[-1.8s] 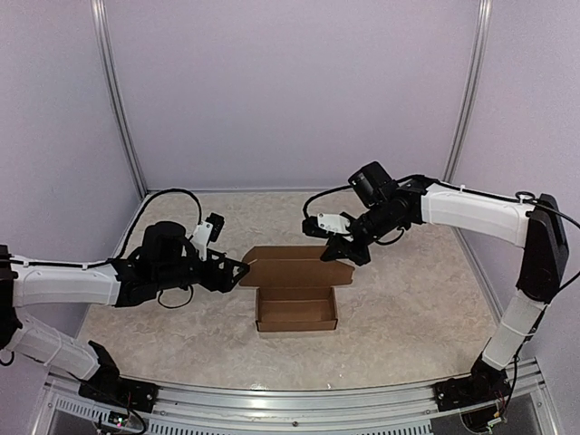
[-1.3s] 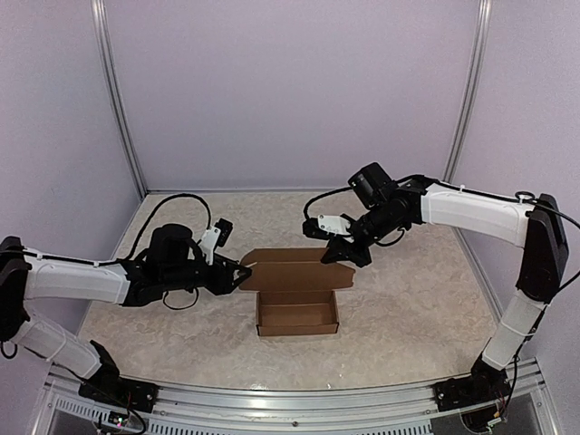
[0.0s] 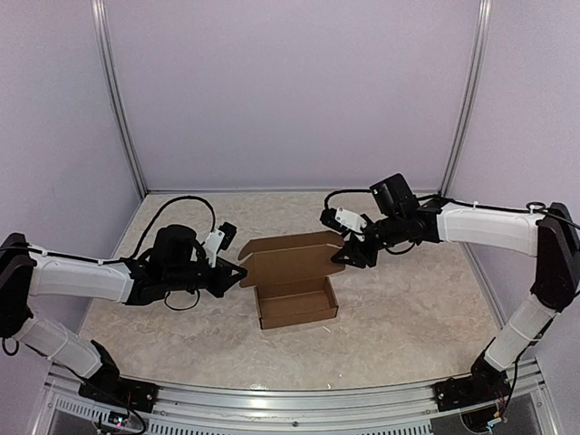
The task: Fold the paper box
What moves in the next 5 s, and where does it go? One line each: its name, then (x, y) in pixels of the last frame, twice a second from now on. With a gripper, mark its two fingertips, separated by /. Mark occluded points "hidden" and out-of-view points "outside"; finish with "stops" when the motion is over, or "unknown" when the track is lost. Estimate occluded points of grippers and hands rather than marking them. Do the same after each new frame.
robot's left gripper: (245, 272)/(245, 272) (242, 273)/(243, 273) (242, 273)/(243, 273) (243, 271)/(244, 271) (244, 270)/(244, 270) (243, 267)/(244, 267) (250, 266)/(251, 267) (250, 269)/(251, 269) (252, 276)/(253, 276) (255, 283)/(255, 284) (258, 284)/(258, 284)
robot's right gripper: (333, 260)/(337, 244) (344, 251)/(351, 238) (337, 253)/(341, 244) (337, 254)/(339, 250) (335, 255)/(335, 255) (328, 260)/(328, 259) (325, 256)/(326, 256) (318, 261)/(318, 261) (318, 267)/(318, 267) (322, 276)/(322, 276) (318, 282)/(328, 277)

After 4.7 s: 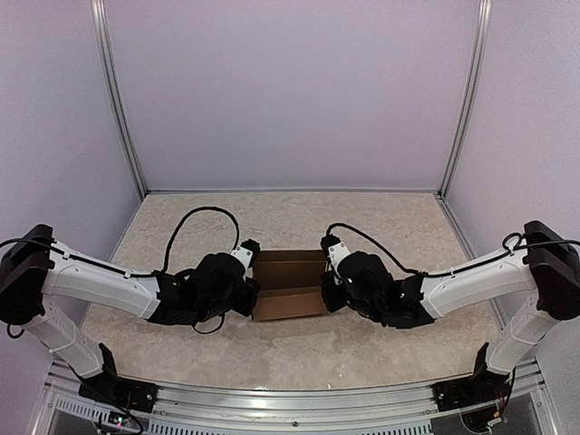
brown cardboard box: (290, 285) (295, 290) (300, 295) (304, 299) (306, 295) (309, 290) (313, 280) (316, 272) (315, 271) (311, 265) (309, 265)
robot's left gripper: (256, 284)/(256, 284) (260, 284)/(261, 284) (266, 284)/(267, 284) (270, 285)/(271, 285) (272, 284)/(272, 284) (273, 282)/(273, 283) (275, 278)/(275, 278) (278, 273)/(278, 274) (275, 267)/(275, 268) (265, 264)/(265, 264) (259, 263)/(259, 263)
robot's right gripper: (321, 278)/(324, 276) (322, 284)/(335, 278) (335, 296)/(348, 287) (346, 320)/(346, 319) (322, 338)/(322, 338) (316, 323)/(316, 323) (317, 311)/(317, 311) (315, 308)/(315, 308) (292, 309)/(292, 309) (291, 306)/(297, 300) (319, 284)/(332, 270)

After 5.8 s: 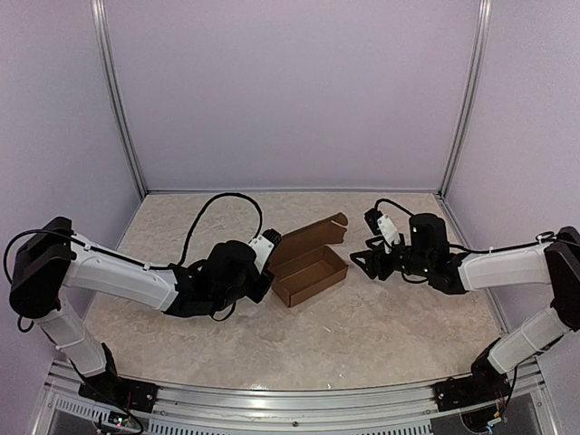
robot's left gripper: (267, 265)/(267, 265) (267, 266)/(268, 266) (267, 265)/(267, 266) (265, 264)/(266, 264) (263, 262)/(264, 262) (265, 263)/(265, 264) (265, 263)/(265, 264) (265, 264)/(265, 264) (265, 265)/(265, 265) (257, 261)/(269, 268) (234, 254)/(255, 265)
robot's right gripper: (352, 256)/(367, 243) (349, 240)/(361, 229) (338, 231)/(346, 222) (340, 234)/(342, 231) (341, 242)/(343, 240) (339, 241)/(343, 236) (340, 235)/(343, 230) (340, 235)/(343, 230) (337, 233)/(337, 231) (335, 235)/(335, 235) (342, 242)/(342, 242)

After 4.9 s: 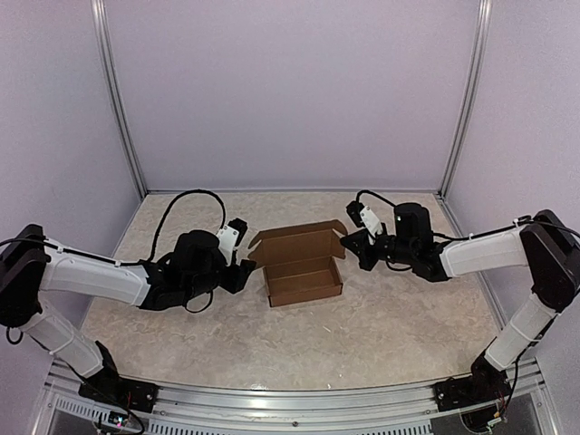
robot's left gripper: (236, 254)/(255, 264) (232, 249)/(252, 261) (234, 243)/(250, 253) (246, 232)/(257, 239) (251, 238)/(257, 242) (257, 240)/(257, 240) (262, 244)/(262, 244) (261, 250)/(262, 250) (260, 255)/(260, 255) (258, 258)/(258, 258) (259, 262)/(259, 262)
robot's right gripper: (341, 242)/(341, 241) (344, 245)/(344, 245) (346, 248)/(346, 248) (345, 249)/(345, 249) (345, 249)/(345, 249) (341, 250)/(341, 250) (337, 249)/(337, 249) (333, 253)/(333, 253) (330, 254)/(330, 254) (326, 255)/(326, 255) (325, 258)/(326, 258)

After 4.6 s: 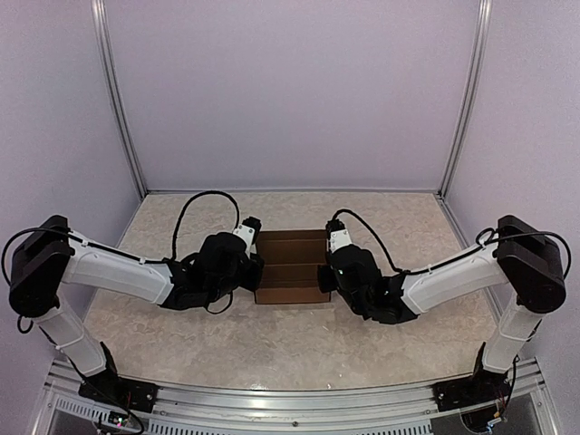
brown cardboard box: (292, 266) (291, 269) (295, 276) (302, 275) (310, 272) (319, 271) (329, 270) (330, 268) (327, 266) stops
robot's left gripper: (258, 258)/(259, 258) (258, 266)/(258, 266) (260, 273)/(260, 273) (264, 273)/(264, 273) (273, 275)/(274, 276) (293, 276)/(293, 276) (309, 276)/(309, 276) (314, 282)/(314, 282) (308, 274)/(328, 291) (299, 284)/(320, 310) (284, 266)/(307, 288)
robot's right gripper: (326, 256)/(326, 256) (326, 261)/(326, 261) (330, 268)/(330, 267) (332, 277)/(345, 274) (342, 268)/(361, 262) (329, 233)/(340, 229) (332, 235)/(336, 234) (339, 253)/(341, 253) (336, 254)/(338, 254) (335, 255)/(336, 255) (335, 261)/(335, 261)

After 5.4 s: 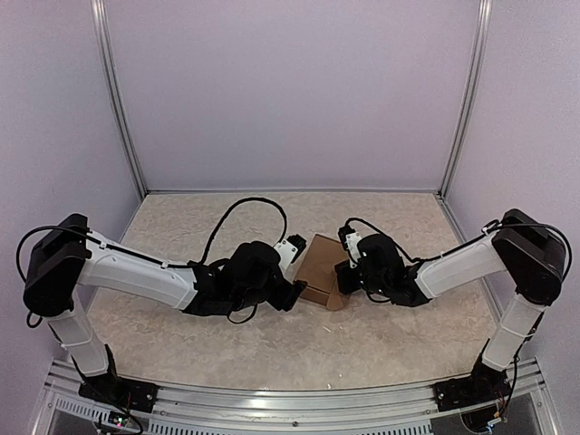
brown cardboard box: (327, 271) (327, 272) (326, 272) (326, 272) (322, 275) (309, 285) (300, 287) (294, 284) stops
robot's left gripper: (281, 267)/(305, 285) (274, 272)/(299, 282) (267, 264)/(291, 263) (270, 264)/(292, 257) (275, 273)/(296, 266) (257, 294)/(276, 283) (258, 291)/(272, 279) (256, 284)/(264, 277) (255, 272)/(258, 270) (246, 276)/(258, 270) (246, 286)/(261, 276)
robot's right gripper: (337, 268)/(338, 267) (330, 241)/(342, 236) (330, 222)/(345, 215) (328, 241)/(341, 236) (329, 248)/(337, 246) (326, 262)/(335, 262) (318, 267)/(328, 269) (318, 267)/(328, 269) (317, 268)/(331, 271) (320, 272)/(333, 273) (324, 273)/(329, 274)

